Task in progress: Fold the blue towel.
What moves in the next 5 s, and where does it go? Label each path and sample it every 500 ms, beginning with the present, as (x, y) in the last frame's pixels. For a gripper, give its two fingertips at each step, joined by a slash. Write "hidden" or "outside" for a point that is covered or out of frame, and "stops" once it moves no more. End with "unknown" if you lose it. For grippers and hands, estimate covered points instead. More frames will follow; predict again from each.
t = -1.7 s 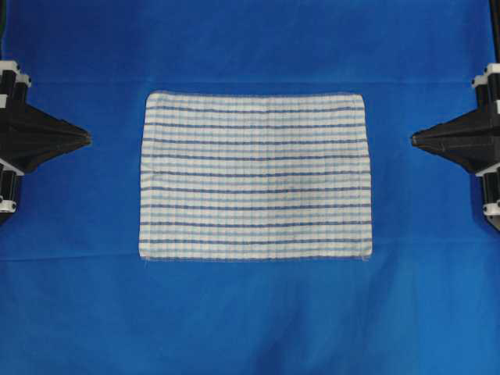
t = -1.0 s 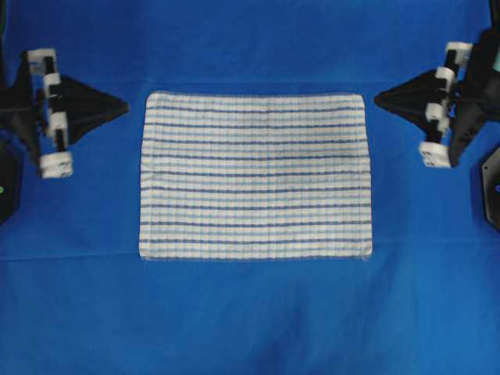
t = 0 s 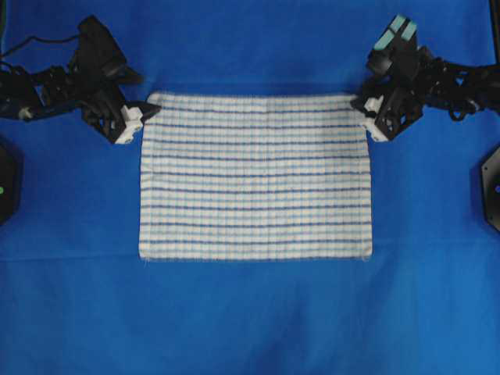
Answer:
blue striped towel: (255, 177) (256, 176) (256, 175) (256, 177) (256, 197) (256, 209) (256, 213) stops
robot's left gripper: (143, 77)/(162, 109) (160, 97)/(163, 102) (159, 100)/(161, 103) (158, 104)/(159, 108) (150, 152)/(150, 157) (147, 202)/(147, 207) (151, 218)/(151, 223) (152, 212)/(150, 232) (154, 178)/(155, 212) (153, 173)/(156, 206) (152, 169)/(155, 194)
robot's right gripper: (349, 110)/(368, 82) (352, 103)/(360, 90) (354, 96)/(362, 83) (353, 101)/(361, 87) (363, 152)/(367, 136) (374, 200)/(375, 183) (370, 218)/(371, 201) (365, 226)/(367, 199) (361, 197)/(372, 160) (359, 192)/(370, 157) (355, 190)/(365, 160)

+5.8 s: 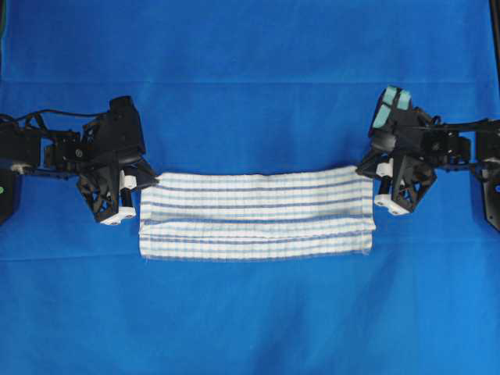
blue striped towel: (256, 216) (262, 176) (266, 165) (272, 144) (287, 134) (299, 144) (340, 148) (310, 154) (289, 156) (276, 161) (268, 163)
robot's left gripper: (157, 177)/(158, 182) (146, 170)/(147, 175) (146, 173)/(147, 179) (208, 220)/(208, 226) (280, 250)/(279, 256) (314, 257)/(313, 263) (367, 265)/(366, 271) (296, 259)/(296, 264) (272, 261)/(272, 266) (271, 255)/(268, 286) (232, 226)/(227, 263)
robot's right gripper: (358, 177)/(363, 163) (378, 154)/(382, 137) (378, 140)/(383, 123) (351, 77)/(359, 62) (294, 30)/(303, 15) (297, 27)/(306, 12) (332, 34)/(341, 20) (289, 39)/(298, 25) (269, 39)/(277, 25) (264, 50)/(279, 22) (283, 58)/(302, 16)

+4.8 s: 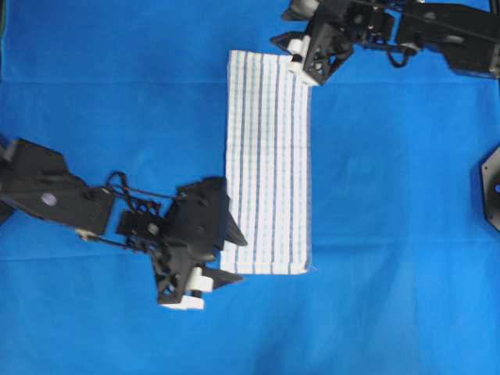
blue striped towel: (268, 163) (268, 163) (268, 163) (268, 163) (268, 163) (268, 163) (268, 162) (268, 161) (268, 165) (269, 169) (268, 188)
robot's left gripper: (250, 245)/(245, 282) (211, 175)/(208, 213) (175, 133)/(174, 172) (187, 109)/(191, 153) (210, 41)/(231, 85) (230, 34)/(252, 71) (240, 48)/(249, 62) (245, 56)/(247, 60) (245, 47)/(247, 52) (244, 68)/(247, 74) (241, 148)/(242, 154)
robot's right gripper: (267, 48)/(287, 8) (308, 98)/(323, 54) (340, 146)/(348, 99) (337, 113)/(351, 69) (314, 69)/(338, 31) (300, 73)/(324, 40) (299, 73)/(318, 47) (302, 68)/(311, 56) (304, 55)/(313, 42) (308, 77)/(316, 62) (320, 144)/(324, 126)

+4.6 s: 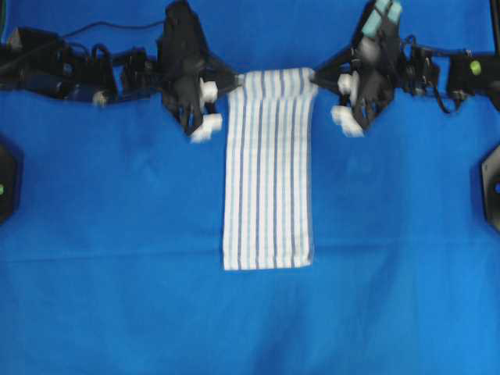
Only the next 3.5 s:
blue striped towel: (269, 170) (268, 193) (268, 207) (268, 210) stops
robot's left gripper: (243, 83)/(245, 89) (240, 162)/(240, 168) (234, 215)/(233, 221) (234, 238)/(233, 244) (234, 236)/(233, 246) (224, 219)/(217, 257) (170, 197)/(160, 240) (103, 157)/(94, 202)
robot's right gripper: (310, 89)/(318, 73) (320, 157)/(323, 139) (318, 208)/(319, 189) (315, 229)/(315, 211) (310, 232)/(311, 212) (314, 235)/(315, 191) (378, 209)/(375, 157) (422, 190)/(420, 140)

